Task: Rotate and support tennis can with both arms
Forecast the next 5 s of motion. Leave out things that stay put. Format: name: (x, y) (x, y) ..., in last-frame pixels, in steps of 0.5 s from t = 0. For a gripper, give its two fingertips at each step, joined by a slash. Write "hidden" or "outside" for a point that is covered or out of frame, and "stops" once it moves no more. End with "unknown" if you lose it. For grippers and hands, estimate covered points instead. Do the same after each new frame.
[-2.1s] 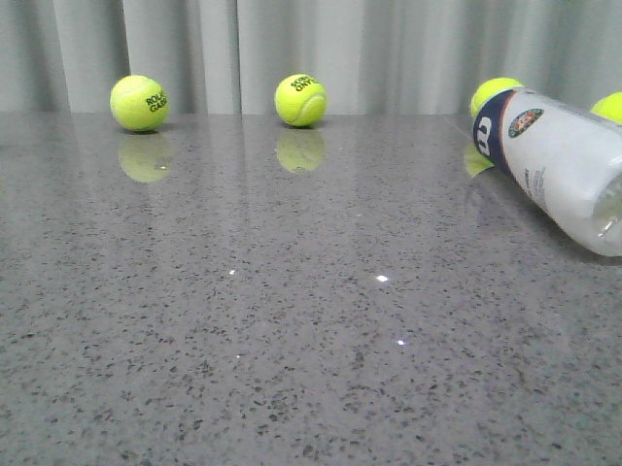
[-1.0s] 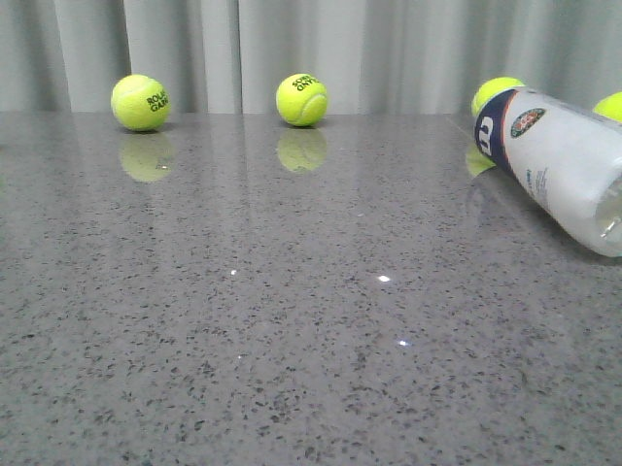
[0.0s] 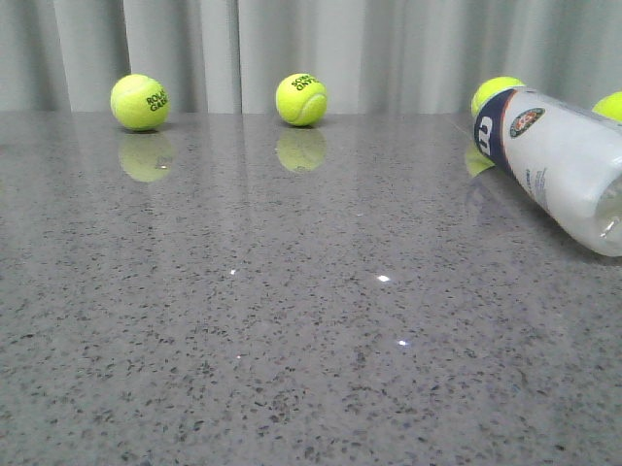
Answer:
white and blue tennis can: (556, 158) (553, 158) (548, 139) (459, 148) (371, 167) (358, 173) (356, 171) (353, 167) (344, 156) (347, 162) (347, 163)
robot's right gripper: outside (571, 148)/outside (550, 154)/(619, 181) (411, 107)/(414, 90) (373, 217)/(358, 188) (379, 224)/(360, 190) (383, 140)/(365, 114) (394, 28)/(394, 28) outside outside outside

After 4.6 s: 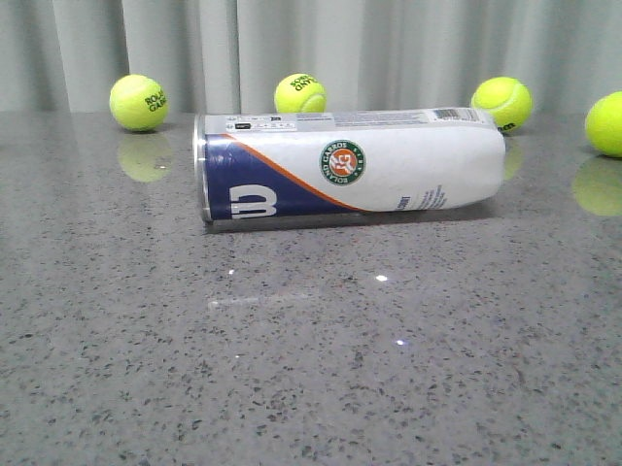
white and blue tennis can: (348, 164) (347, 162) (347, 162) (348, 163) (350, 164) (344, 156) (355, 157) (360, 145) (309, 115) (230, 76) (175, 75)
robot's left gripper: outside outside outside outside (130, 139)/(175, 59) (285, 172)/(318, 108) (331, 158)/(346, 109) (345, 113)/(348, 103) outside outside outside

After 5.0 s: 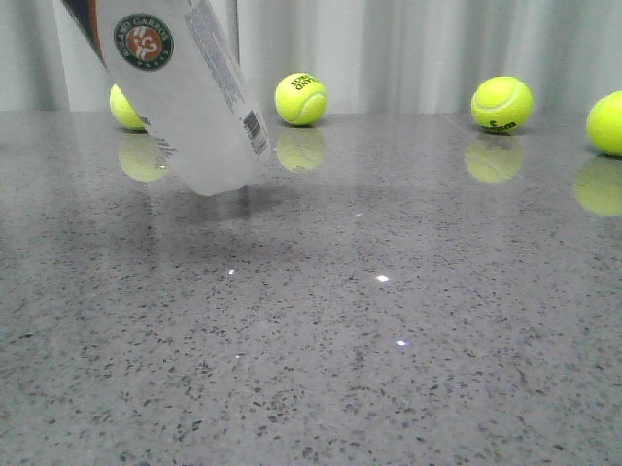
white and blue tennis can: (175, 75) (190, 79) (205, 83) (216, 82) stops

